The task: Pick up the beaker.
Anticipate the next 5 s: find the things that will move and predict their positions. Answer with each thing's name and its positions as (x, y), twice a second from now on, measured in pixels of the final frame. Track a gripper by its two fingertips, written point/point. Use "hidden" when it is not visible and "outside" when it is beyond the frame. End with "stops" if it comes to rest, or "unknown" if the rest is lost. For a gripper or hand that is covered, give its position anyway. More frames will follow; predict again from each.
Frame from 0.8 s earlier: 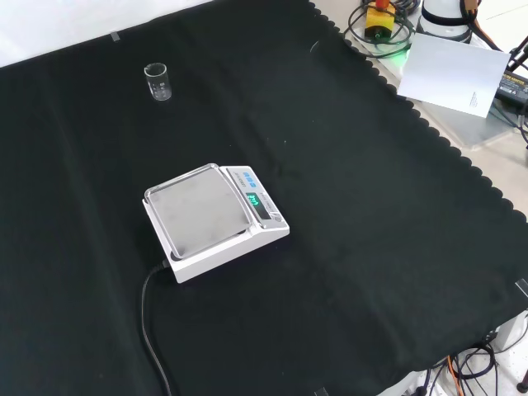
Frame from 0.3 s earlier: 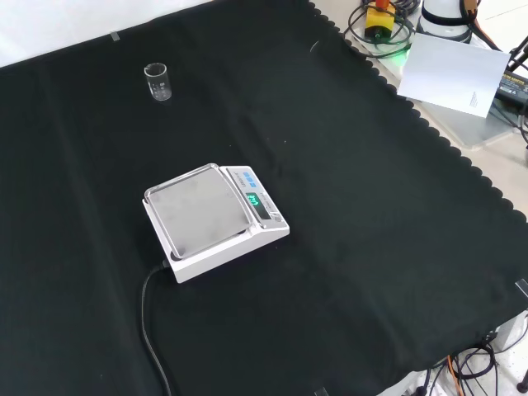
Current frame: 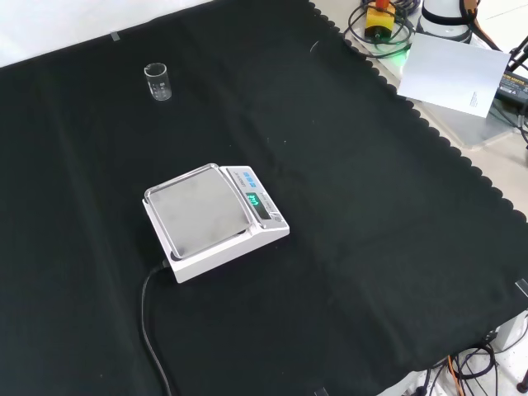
white-tipped robot gripper: outside outside (214, 0)/(249, 6) (180, 0)/(217, 12) (153, 0)/(193, 16) (130, 13)/(173, 27) (129, 40)/(170, 49) (136, 61)/(175, 67) (130, 70)/(176, 81) (129, 65)/(176, 78) (136, 61)/(180, 73)

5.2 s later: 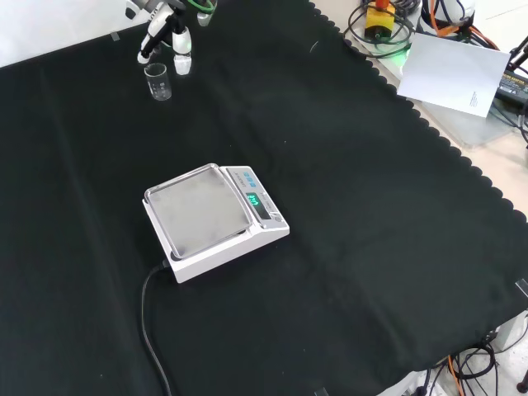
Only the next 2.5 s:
small clear glass beaker: (158, 82) (158, 84) (156, 87) (162, 88) (170, 87) (170, 85)
white-tipped robot gripper: (143, 61)/(183, 72) (153, 73)/(190, 82) (131, 65)/(175, 78) (139, 77)/(176, 84) (155, 88)/(180, 89) (154, 85)/(179, 88)

